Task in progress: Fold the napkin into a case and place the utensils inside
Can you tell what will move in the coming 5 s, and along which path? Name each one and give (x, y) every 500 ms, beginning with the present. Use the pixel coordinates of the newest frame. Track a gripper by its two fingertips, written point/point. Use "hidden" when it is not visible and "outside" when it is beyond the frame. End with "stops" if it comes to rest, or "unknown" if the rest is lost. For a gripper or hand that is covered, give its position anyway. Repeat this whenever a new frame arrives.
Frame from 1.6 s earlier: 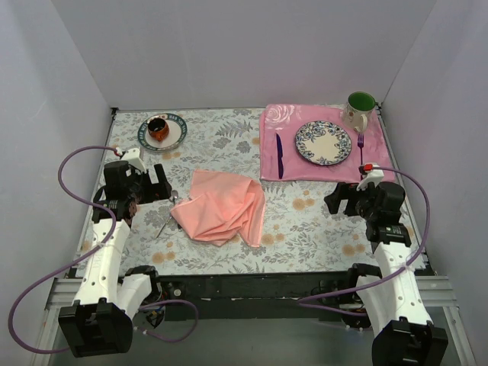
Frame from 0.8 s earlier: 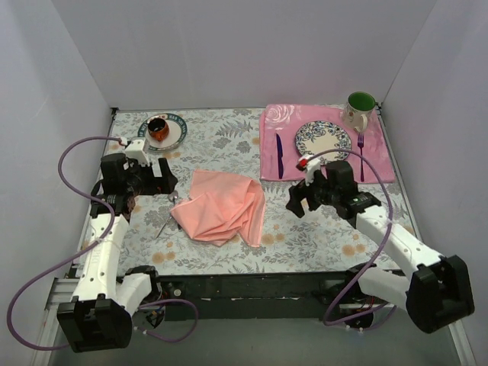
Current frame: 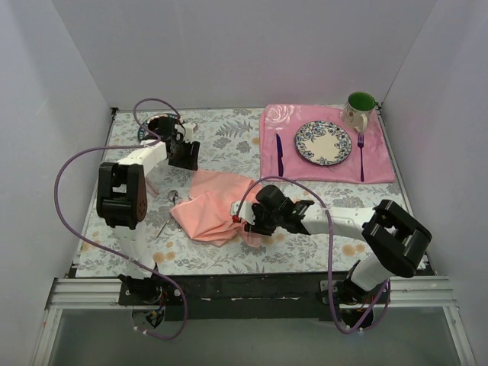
robot's left gripper: (186, 166)/(197, 169) (190, 170)/(198, 172) (191, 170)/(198, 171) (193, 170)/(200, 172) (195, 171)/(201, 172) (196, 174)/(197, 174) (195, 172)/(197, 172) (195, 172)/(197, 172) (195, 171)/(197, 171) (188, 163)/(190, 163) (189, 161)/(190, 161)
robot's right gripper: (255, 229)/(255, 219) (252, 234)/(252, 223) (251, 238)/(250, 223) (253, 246)/(252, 232) (255, 246)/(253, 238) (282, 239)/(282, 239) (280, 227)/(279, 208) (261, 248)/(257, 231) (259, 240)/(259, 240) (301, 215)/(301, 215) (290, 181)/(293, 166)

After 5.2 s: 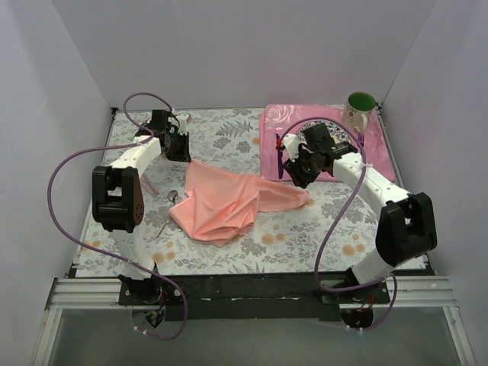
salmon pink cloth napkin: (226, 202) (226, 202) (226, 202) (226, 202) (226, 202) (226, 202) (226, 201) (254, 138) (263, 126) (260, 162) (257, 196)
robot's left gripper: (190, 160)/(191, 161) (190, 160)/(192, 160) (192, 161)/(193, 161) (192, 162)/(194, 162) (192, 163)/(194, 163) (193, 163)/(194, 163) (193, 160)/(194, 160) (183, 103)/(185, 103) (154, 82)/(156, 83) (142, 79)/(145, 81) (178, 128)/(180, 128)
robot's right gripper: (296, 185)/(302, 177) (296, 208)/(310, 207) (296, 208)/(305, 214) (301, 198)/(308, 204) (307, 188)/(313, 194) (303, 197)/(306, 200) (306, 189)/(306, 189) (333, 93)/(333, 93) (369, 92)/(369, 92) (383, 89)/(383, 89) (330, 127)/(330, 127)

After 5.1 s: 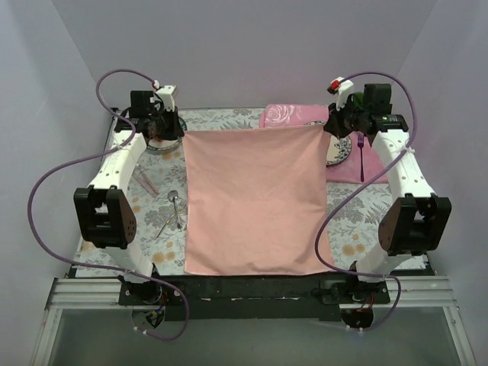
salmon pink cloth napkin: (257, 203) (261, 194) (262, 188) (262, 195) stops
robot's left gripper: (182, 133)/(184, 133) (191, 145)/(192, 145) (193, 132)/(195, 132) (193, 144)/(201, 144) (182, 122)/(196, 122) (185, 141)/(198, 145) (185, 140)/(197, 145) (188, 152)/(193, 158) (195, 151)/(198, 159) (200, 149)/(201, 153) (200, 152)/(201, 157)
robot's right gripper: (325, 127)/(325, 127) (318, 131)/(318, 131) (321, 122)/(321, 122) (314, 134)/(321, 130) (319, 123)/(328, 118) (328, 138)/(339, 128) (315, 137)/(321, 127) (318, 132)/(318, 132) stops

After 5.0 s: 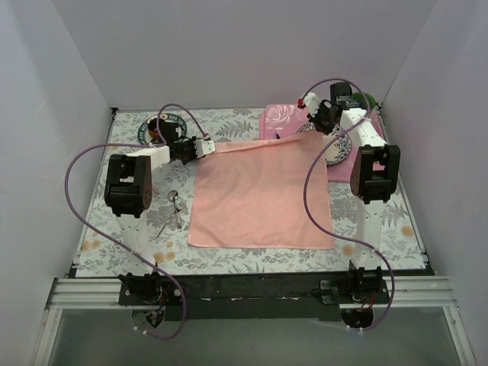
salmon pink cloth napkin: (262, 195) (262, 194) (262, 193) (262, 190) (261, 190) (261, 190) (261, 196) (260, 205) (260, 212) stops
robot's left gripper: (200, 152)/(201, 157) (201, 150)/(201, 153) (202, 139)/(203, 140) (203, 135)/(204, 136) (202, 134)/(203, 135) (198, 140)/(199, 141) (190, 160)/(191, 162) (188, 194)/(188, 195) (185, 207)/(186, 209) (190, 232)/(190, 234) (189, 233)/(189, 235)
robot's right gripper: (318, 130)/(318, 130) (319, 130)/(319, 130) (319, 129)/(319, 129) (320, 127)/(320, 127) (320, 127)/(320, 127) (322, 134)/(322, 134) (328, 157)/(328, 157) (330, 199)/(330, 199) (332, 205)/(332, 205) (333, 224)/(333, 224) (331, 226)/(331, 226)

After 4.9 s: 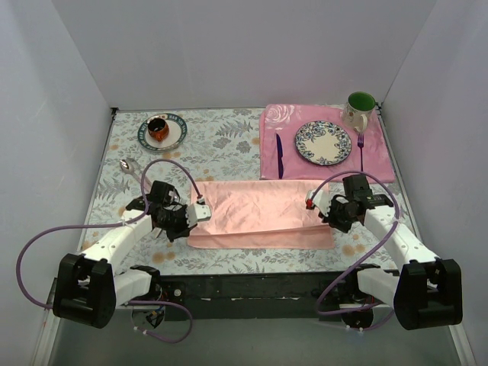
robot's left gripper: (189, 234)/(189, 236) (188, 227)/(188, 229) (188, 230)/(188, 232) (186, 231)/(186, 233) (188, 236)/(188, 237) (188, 235)/(188, 237) (188, 236)/(188, 238) (186, 240)/(187, 247) (209, 184)/(220, 198) (232, 187)/(239, 180) (241, 189)/(249, 178)
robot's right gripper: (331, 226)/(331, 226) (333, 224)/(333, 224) (330, 239)/(330, 239) (331, 236)/(331, 236) (330, 238)/(330, 238) (332, 237)/(332, 237) (331, 239)/(331, 239) (330, 244)/(332, 236) (300, 203)/(311, 189) (272, 189)/(280, 189) (265, 184)/(272, 188)

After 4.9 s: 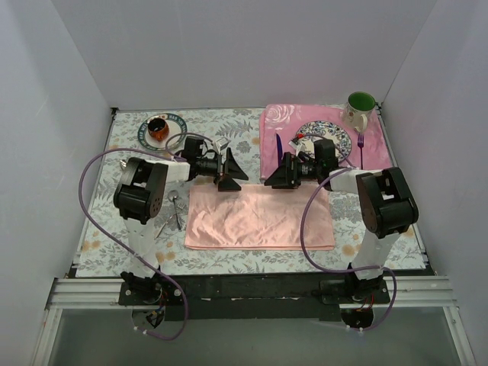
robot's left gripper: (241, 189)/(249, 178) (238, 195)/(246, 183) (239, 191)/(246, 183) (245, 187)/(253, 179) (221, 186)/(227, 174) (198, 183)/(203, 172) (229, 183)/(233, 178) (224, 188)/(230, 182) stops
robot's right gripper: (265, 183)/(272, 186) (271, 193)/(278, 198) (273, 189)/(279, 192) (266, 186)/(273, 191) (272, 185)/(279, 192) (273, 185)/(280, 192) (249, 173)/(254, 178) (248, 180)/(255, 187) (271, 178)/(277, 186) (300, 177)/(305, 187) (316, 179)/(320, 189)

